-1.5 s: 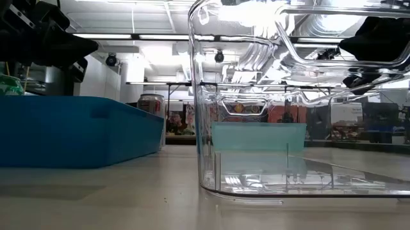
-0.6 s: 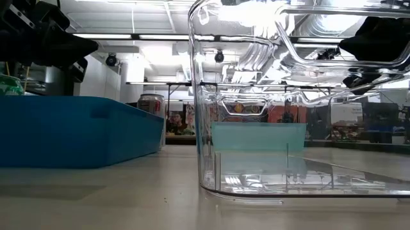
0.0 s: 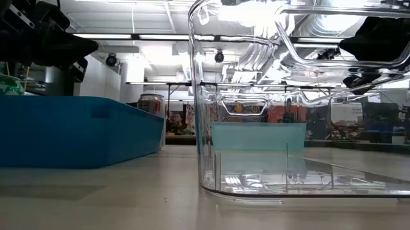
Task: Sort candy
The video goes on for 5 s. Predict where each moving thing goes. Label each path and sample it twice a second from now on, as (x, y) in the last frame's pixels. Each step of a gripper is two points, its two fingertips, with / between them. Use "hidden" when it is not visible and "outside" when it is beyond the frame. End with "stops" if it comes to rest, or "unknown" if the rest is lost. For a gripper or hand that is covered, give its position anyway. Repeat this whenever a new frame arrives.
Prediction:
robot's left gripper: (98, 38)/(98, 38) (98, 38)/(98, 38) outside outside outside outside outside outside outside outside (239, 23)/(239, 23)

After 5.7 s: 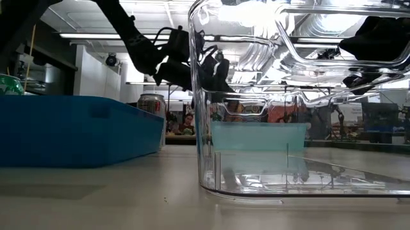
dark wrapped candy bar: (233, 106) (236, 105) (246, 141) (250, 145) stops
robot's left gripper: (234, 92)/(237, 89) (238, 85)/(245, 73) (246, 61)/(254, 53) outside outside outside stops
robot's right gripper: (340, 48)/(340, 48) (340, 48)/(340, 48) (340, 45)/(340, 45) (330, 5)/(330, 6) outside outside outside outside/(347, 9) outside outside outside

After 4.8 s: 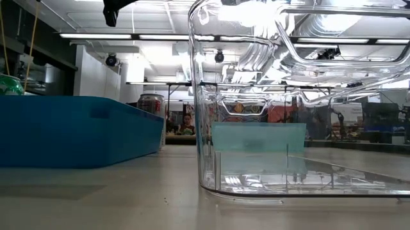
robot's right gripper: outside outside (318, 23)/(318, 23) (260, 79)/(260, 79) (269, 121)/(269, 121) (265, 134)/(265, 134) (262, 133)/(270, 133) (250, 60)/(258, 66) outside/(265, 5) outside/(268, 2) outside/(272, 10)

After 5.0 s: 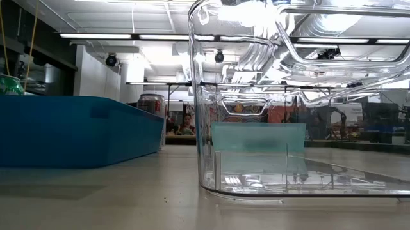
robot's left gripper: outside outside outside outside outside outside (233, 37)/(233, 37) (240, 83)/(240, 83) (235, 113)/(235, 113) (236, 121)/(237, 121) (233, 119)/(243, 116)
robot's right gripper: outside/(272, 10) outside/(273, 10) outside/(273, 10) (266, 0)/(273, 10) (266, 0)/(272, 10) outside/(270, 8) outside/(270, 5) outside outside outside outside

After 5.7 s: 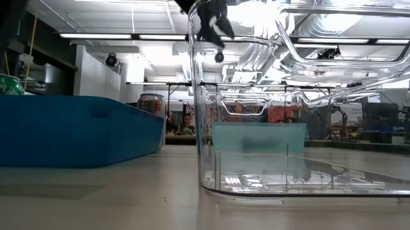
robot's left gripper: (223, 39)/(233, 32) (197, 4)/outside outside outside outside outside outside outside stops
robot's right gripper: outside outside outside outside outside outside outside (406, 11)/(406, 11) outside outside (232, 46)/(232, 46)

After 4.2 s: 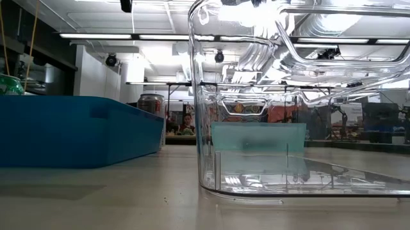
robot's right gripper: outside (221, 2)/(221, 3) (236, 80)/(236, 80) (228, 125)/(228, 125) (224, 128)/(228, 130) (219, 89)/(231, 95) (244, 19)/(251, 35) outside outside outside outside

